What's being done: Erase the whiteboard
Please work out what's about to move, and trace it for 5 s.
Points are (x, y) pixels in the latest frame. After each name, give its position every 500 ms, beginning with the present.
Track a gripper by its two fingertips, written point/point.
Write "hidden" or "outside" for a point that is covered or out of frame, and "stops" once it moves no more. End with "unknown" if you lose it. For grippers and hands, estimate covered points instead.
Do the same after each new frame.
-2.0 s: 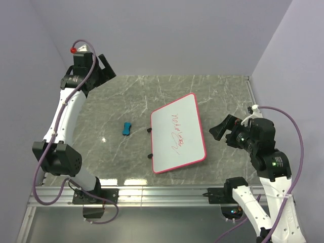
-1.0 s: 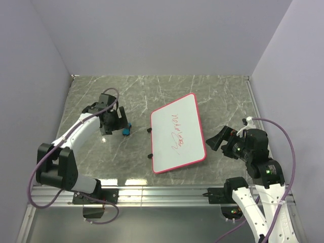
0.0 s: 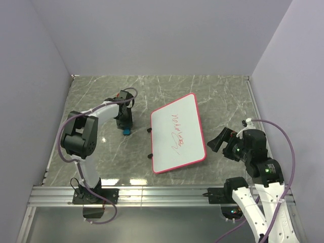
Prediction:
blue eraser: (127, 129) (129, 121) (155, 120) (181, 130) (189, 141) (178, 149) (168, 148) (182, 157) (164, 151) (176, 149) (171, 150)
robot's left gripper: (124, 129)/(130, 128) (128, 127)/(129, 127) (154, 112)/(155, 112) (186, 132)/(187, 132) (191, 141)/(191, 141) (181, 149)/(181, 149) (167, 147)/(168, 147) (185, 155)/(185, 155) (165, 152)/(166, 153) (191, 145)/(192, 145) (164, 148)/(164, 148)
robot's right gripper: (209, 143)/(223, 149) (204, 133)/(218, 139) (196, 121)/(208, 127) (196, 125)/(197, 126) stops

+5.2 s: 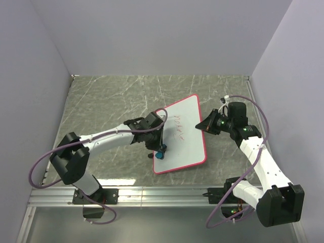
blue eraser: (161, 152) (170, 157) (170, 148) (181, 143) (176, 143) (169, 140) (169, 136) (178, 135) (171, 128) (181, 129) (174, 125)
robot's left gripper: (163, 151)/(163, 151) (180, 158)/(180, 158) (162, 147)/(163, 147) (191, 143)/(192, 143) (167, 141)/(168, 141) (182, 139)/(183, 140) (166, 136)/(166, 136) (183, 134)/(184, 135) (169, 128)/(169, 128) (185, 129)/(185, 129) (169, 125)/(169, 125)

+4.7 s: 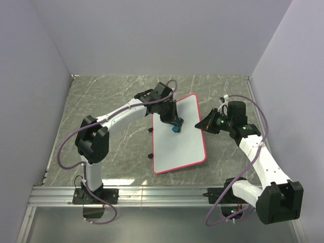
blue eraser: (178, 125) (171, 125) (179, 115) (166, 119) (184, 118) (182, 116) (168, 128) (171, 151) (163, 157) (157, 153) (158, 138)
robot's left gripper: (179, 124)/(179, 124) (172, 125)/(173, 125) (180, 114)/(181, 114) (167, 119)/(167, 119) (186, 120)/(186, 120) (187, 112)/(188, 112) (165, 126)/(165, 126) (173, 153)/(173, 153) (165, 159)/(165, 159) (157, 151)/(158, 151) (157, 146)/(157, 145)

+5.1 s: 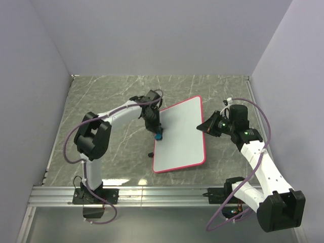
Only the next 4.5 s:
blue eraser: (159, 134) (170, 113) (188, 132) (158, 136) (130, 134) (130, 136) (130, 136) (130, 136) (130, 136) hidden
robot's left gripper: (160, 133)/(161, 133) (172, 113)/(172, 113) (188, 131)/(189, 131) (155, 120)/(155, 119) (129, 134)/(129, 134) (119, 137)/(131, 134) (119, 115)/(136, 109) (128, 101)/(140, 93) (143, 126)/(160, 122) (148, 139)/(166, 137)
robot's right gripper: (198, 128)/(198, 128) (198, 128)/(198, 128) (197, 128)/(197, 128) (197, 127)/(197, 127) (192, 130)/(201, 134) (195, 126)/(207, 130) (212, 124)/(227, 126) (214, 136)/(229, 139) (215, 146)/(231, 148) (210, 146)/(224, 149)

